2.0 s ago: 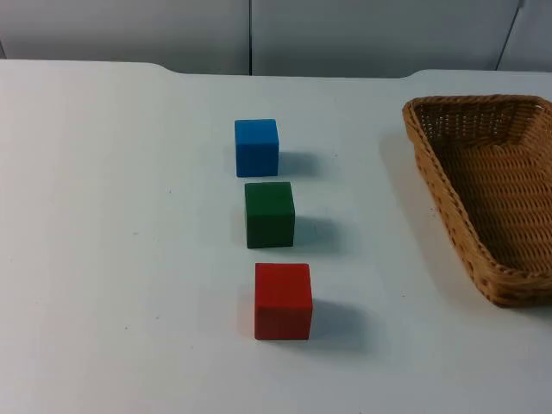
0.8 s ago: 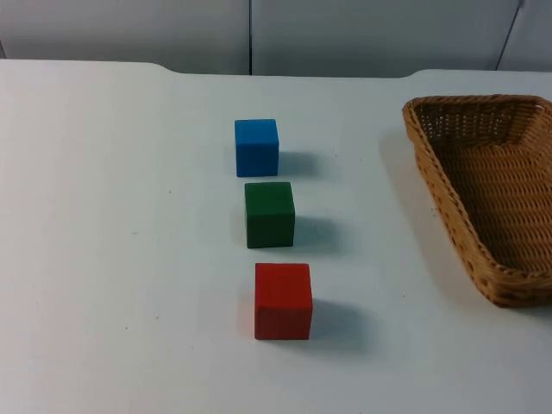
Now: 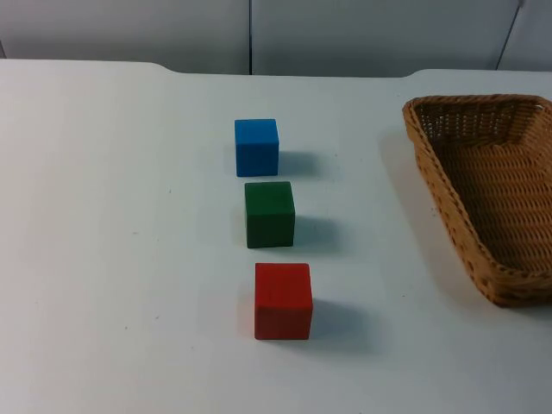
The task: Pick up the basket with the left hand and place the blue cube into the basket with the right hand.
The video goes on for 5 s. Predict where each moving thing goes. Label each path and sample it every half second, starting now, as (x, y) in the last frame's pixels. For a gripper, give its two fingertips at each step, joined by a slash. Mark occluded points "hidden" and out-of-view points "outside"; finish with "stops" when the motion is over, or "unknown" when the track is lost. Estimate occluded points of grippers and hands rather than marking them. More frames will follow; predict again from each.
wicker basket: (507, 195) (507, 195) (507, 195) (507, 195) (507, 195) (507, 195) (507, 195) (510, 196) (519, 220) (507, 140) (392, 112)
left gripper: outside (192, 12)/(287, 0) (280, 69)/(375, 45) (348, 139)/(443, 124) (376, 181)/(471, 174) (395, 199)/(489, 194) (405, 199)/(501, 194) (428, 198)/(473, 194) (439, 195)/(459, 195) (421, 111)/(439, 109) (299, 78)/(318, 76)

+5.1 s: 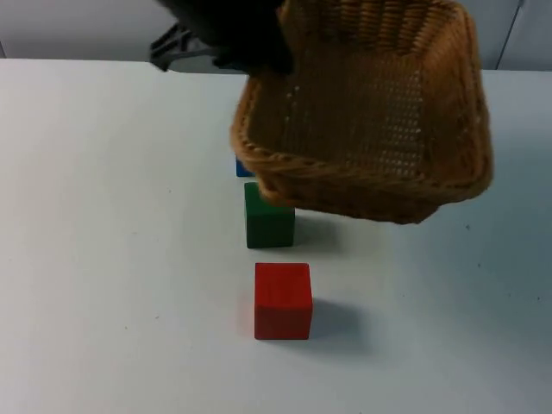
wicker basket: (364, 110) (138, 152) (79, 176) (68, 176) (58, 171) (51, 168) (53, 169) (53, 172) stops
left gripper: (269, 75)/(289, 73) (45, 122)/(49, 120) outside outside outside outside outside outside outside outside outside
right gripper: outside outside outside outside outside outside outside (348, 33)/(429, 25) (232, 81)/(328, 78) (221, 111)/(311, 116) (219, 128)/(304, 133)

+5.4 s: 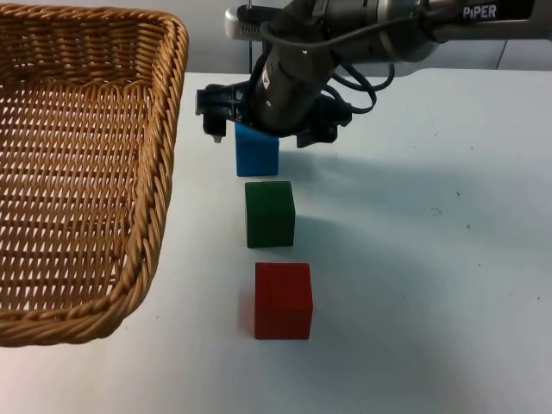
wicker basket: (53, 174) (52, 176) (51, 177) (50, 182) (51, 193) (52, 203) (53, 211) stops
blue cube: (257, 148) (265, 91) (274, 35) (245, 12) (159, 40) (90, 81) (85, 176) (82, 196) (83, 192) (80, 187) (80, 186)
right gripper: (217, 142)/(299, 147) outside outside outside outside (61, 87)/(133, 52) (55, 186)/(128, 150) (53, 207)/(125, 171) (28, 214)/(144, 161) (9, 209)/(145, 147) (3, 211)/(148, 145)

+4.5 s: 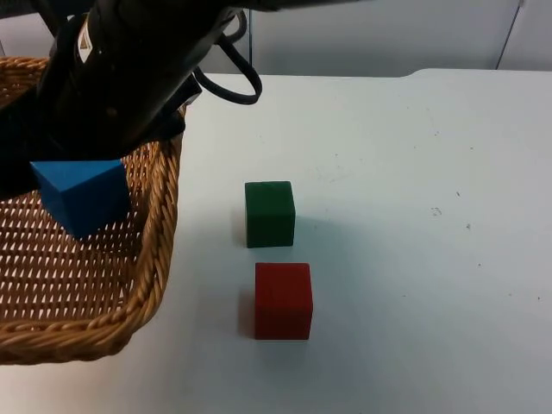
wicker basket: (53, 210) (53, 210) (53, 210) (53, 210) (48, 209) (44, 208) (37, 212) (42, 241) (47, 256) stops
blue cube: (80, 187) (80, 186) (80, 186) (79, 186) (73, 187) (68, 188) (58, 193) (65, 223) (74, 240) stops
right gripper: (9, 209)/(145, 147) (3, 211)/(148, 145) (12, 134)/(155, 34) outside (269, 134)/(326, 174) outside outside outside outside outside outside

